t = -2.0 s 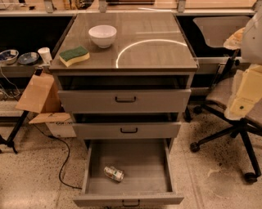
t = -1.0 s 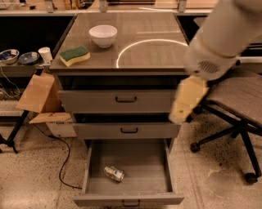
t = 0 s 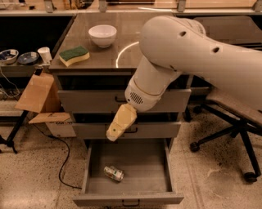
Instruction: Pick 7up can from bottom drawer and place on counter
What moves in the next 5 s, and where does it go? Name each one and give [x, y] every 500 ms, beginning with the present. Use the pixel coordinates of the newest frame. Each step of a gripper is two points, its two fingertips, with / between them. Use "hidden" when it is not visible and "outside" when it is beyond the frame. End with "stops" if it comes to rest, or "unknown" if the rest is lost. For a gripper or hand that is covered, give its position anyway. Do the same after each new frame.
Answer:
robot gripper with yellow fingers: [111, 138]/[142, 90] [110, 138]/[143, 93] [103, 146]/[136, 108] [90, 157]/[123, 126] [84, 160]/[117, 131] [82, 161]/[116, 133] [76, 165]/[113, 142] [75, 172]/[110, 152] [77, 180]/[110, 161] [78, 180]/[111, 161] [85, 174]/[117, 160]

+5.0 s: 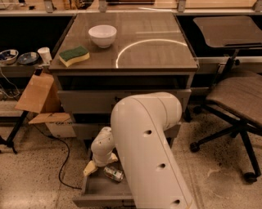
silver and green 7up can: [114, 174] [114, 174] [114, 174] [114, 174] [114, 174] [114, 174] [119, 175] [120, 175] [123, 174] [128, 167] hidden
robot gripper with yellow fingers: [85, 174]/[117, 160] [96, 172]/[126, 161] [100, 172]/[128, 162] [99, 171]/[127, 163] [100, 171]/[126, 164] [102, 171]/[126, 165] [109, 170]/[122, 167] [111, 170]/[124, 167] [115, 168]/[127, 166] [121, 160]/[135, 158] [126, 160]/[141, 158]

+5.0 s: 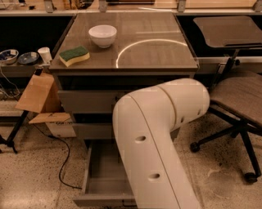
silver and green 7up can: hidden hidden hidden [145, 174] [145, 171] [151, 164] [163, 144] [182, 109] [186, 87] [178, 82] [156, 71]
robot gripper with yellow fingers: [126, 160]/[141, 158] [132, 164]/[149, 161] [138, 167]/[157, 165] [133, 164]/[154, 161] [133, 161]/[154, 157] [138, 153]/[160, 150] [149, 131]/[173, 131] [168, 94]/[195, 95] [172, 69]/[201, 71] [165, 65]/[193, 67] [143, 55]/[169, 57]

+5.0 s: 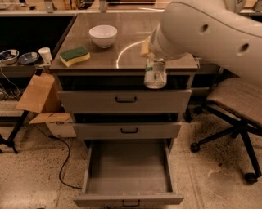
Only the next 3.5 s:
silver and green 7up can: [156, 71] [131, 56] [116, 44] [111, 39] [119, 44] [127, 47] [133, 47] [136, 46]
robot gripper with yellow fingers: [143, 55]/[169, 57] [120, 40]/[145, 43] [106, 29]/[129, 33] [102, 24]/[123, 29] [112, 30]/[132, 36] [121, 34]/[140, 41] [128, 34]/[146, 41] [131, 33]/[149, 41]

